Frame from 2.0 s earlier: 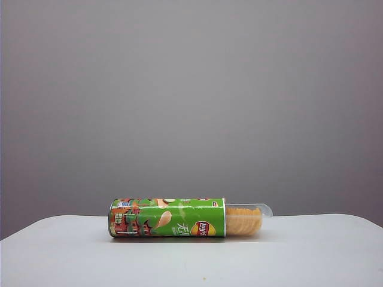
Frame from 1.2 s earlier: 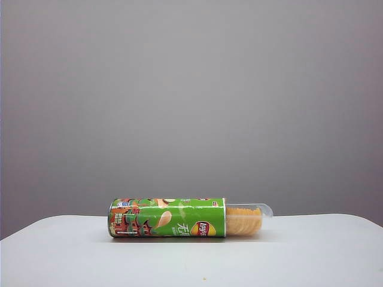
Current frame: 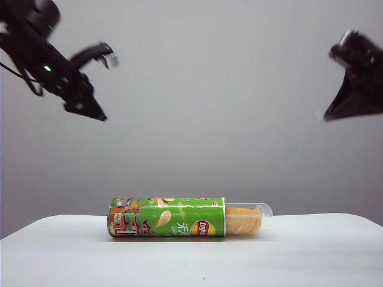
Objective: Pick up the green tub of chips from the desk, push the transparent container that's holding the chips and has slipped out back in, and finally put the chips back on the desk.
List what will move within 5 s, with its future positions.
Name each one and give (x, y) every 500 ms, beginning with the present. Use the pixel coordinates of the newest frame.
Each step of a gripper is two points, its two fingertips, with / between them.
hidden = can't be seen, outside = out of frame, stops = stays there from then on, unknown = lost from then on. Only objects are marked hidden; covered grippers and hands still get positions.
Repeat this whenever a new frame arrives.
green tub of chips: (167, 218) (167, 218) (167, 218) (169, 217) (178, 174) (191, 143) (197, 136) (200, 135) (210, 134) (202, 143) (195, 182)
transparent container with chips: (213, 219) (213, 219) (213, 219) (215, 218) (226, 176) (243, 140) (250, 130) (246, 129) (223, 130) hidden hidden
robot's left gripper: (106, 115)/(108, 118) (136, 166)/(134, 180) (135, 213)/(130, 231) (138, 220)/(134, 234) (150, 168)/(146, 178) (157, 156)/(154, 163) (163, 154)/(160, 160) (167, 153)/(164, 159) (186, 150)/(185, 156) (186, 152)/(186, 159) (157, 178)/(156, 186)
robot's right gripper: (324, 121)/(326, 122) (311, 143)/(313, 144) (314, 154)/(315, 155) (314, 156)/(315, 157) (303, 112)/(316, 131) (305, 103)/(315, 121) (304, 107)/(310, 118) (301, 108)/(302, 110) (272, 110)/(273, 112) (283, 107)/(292, 122) (309, 96)/(319, 113)

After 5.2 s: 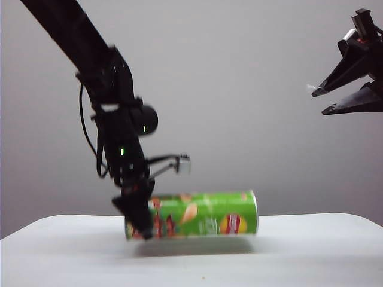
green tub of chips: (191, 215) (189, 226) stops
robot's left gripper: (152, 223)/(150, 233) (148, 237)/(146, 253) (145, 206)/(147, 222) (88, 146)/(90, 146) (66, 5)/(77, 5) outside outside/(7, 37) outside outside outside outside
robot's right gripper: (312, 98)/(322, 116) (313, 101)/(324, 119) (314, 102)/(325, 120) (314, 132)/(315, 133) (333, 44)/(335, 46) outside outside outside outside outside outside

